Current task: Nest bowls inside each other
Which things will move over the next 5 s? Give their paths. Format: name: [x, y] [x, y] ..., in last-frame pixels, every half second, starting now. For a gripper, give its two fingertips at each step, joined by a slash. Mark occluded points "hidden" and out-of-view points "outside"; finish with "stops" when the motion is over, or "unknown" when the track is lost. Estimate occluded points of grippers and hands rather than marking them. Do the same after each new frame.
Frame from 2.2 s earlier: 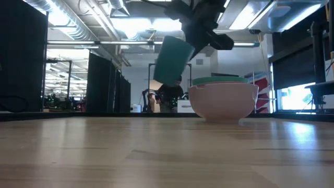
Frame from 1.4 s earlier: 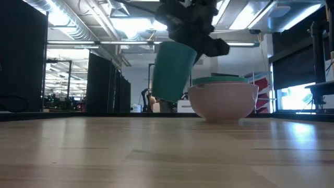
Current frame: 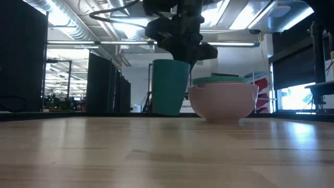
teal cup: [170, 87] [172, 91] [173, 95] [174, 98] stops
robot's left gripper: outside outside outside outside outside outside [82, 2]/outside outside outside outside outside
robot's right gripper: [182, 80]/[182, 80] [185, 86]/[185, 86] [186, 90]/[186, 90] [185, 90]/[187, 91] [183, 90]/[187, 91] [172, 65]/[176, 66] [161, 19]/[165, 22] [178, 18]/[181, 20] [191, 22]/[193, 23] stops

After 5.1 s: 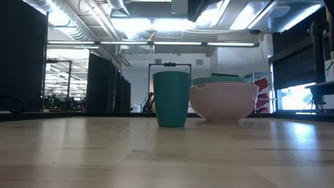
orange cup: hidden hidden hidden hidden hidden hidden hidden hidden [156, 0] [166, 0] [174, 8]
robot's left gripper: outside outside outside outside outside outside outside outside outside outside [156, 18]/[156, 18]
robot's right gripper: [191, 21]/[193, 22] [191, 21]/[194, 22] [191, 21]/[194, 22] [191, 21]/[194, 22] [192, 21]/[194, 22] [192, 21]/[194, 22] [192, 21]/[193, 22] [202, 6]/[204, 7] outside stops

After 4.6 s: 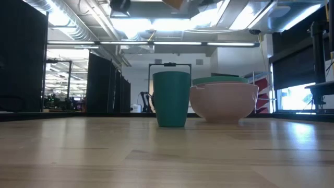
orange cup: [170, 0] [174, 10] [173, 19] [170, 27] [166, 36] [167, 43] [166, 51] [166, 55] [167, 63] [170, 65] [171, 65]
robot's left gripper: outside [159, 20]/[159, 20] [155, 27]/[155, 27] [161, 32]/[161, 32] [156, 40]/[156, 40] [156, 49]/[156, 49] [156, 54]/[156, 54] [155, 58]/[155, 58] [157, 66]/[157, 66] [159, 69]/[159, 69] [162, 68]/[162, 68]

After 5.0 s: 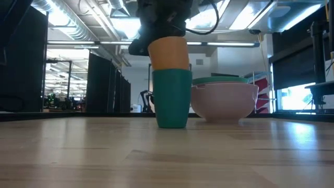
orange cup: [171, 65] [173, 63] [174, 79] stops
robot's left gripper: [162, 68]/[162, 68] [162, 67]/[162, 67] [162, 69]/[165, 66] [164, 49]/[168, 44] outside outside outside outside outside outside outside
robot's right gripper: outside outside outside outside outside outside outside outside [262, 12]/[262, 12] [246, 36]/[246, 36] [235, 52]/[235, 52]

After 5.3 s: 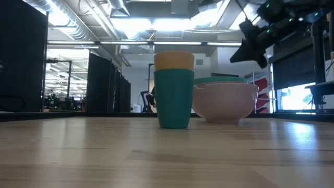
pink bowl: [223, 102] [223, 102] [223, 102] [223, 102] [219, 102] [214, 102] [211, 101] stops
green bowl: [220, 91] [220, 91] [220, 91] [220, 91] [216, 91] [211, 90] [207, 89] stops
robot's right gripper: [230, 60]/[230, 60] [227, 75]/[227, 75] [232, 89]/[232, 89] [236, 98]/[236, 98] [232, 102]/[232, 102] [230, 102]/[230, 102] [228, 100]/[228, 100] [221, 99]/[221, 99] [210, 77]/[210, 77] outside outside

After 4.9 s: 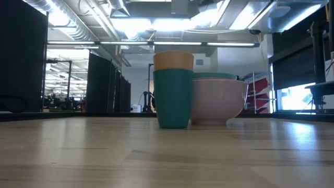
robot's left gripper: outside outside outside [87, 7]/outside [88, 27]/[84, 20] [85, 52]/[81, 46] [80, 74]/[76, 69] [76, 86]/[71, 82] [74, 89]/[70, 85] [74, 75]/[68, 71] [75, 63]/[69, 58]
robot's right gripper: outside outside outside outside [256, 17]/[256, 17] [248, 43]/[248, 43] [247, 63]/[247, 63] [245, 72]/[245, 72] [245, 72]/[245, 72] [249, 61]/[249, 61] [254, 46]/[254, 46]

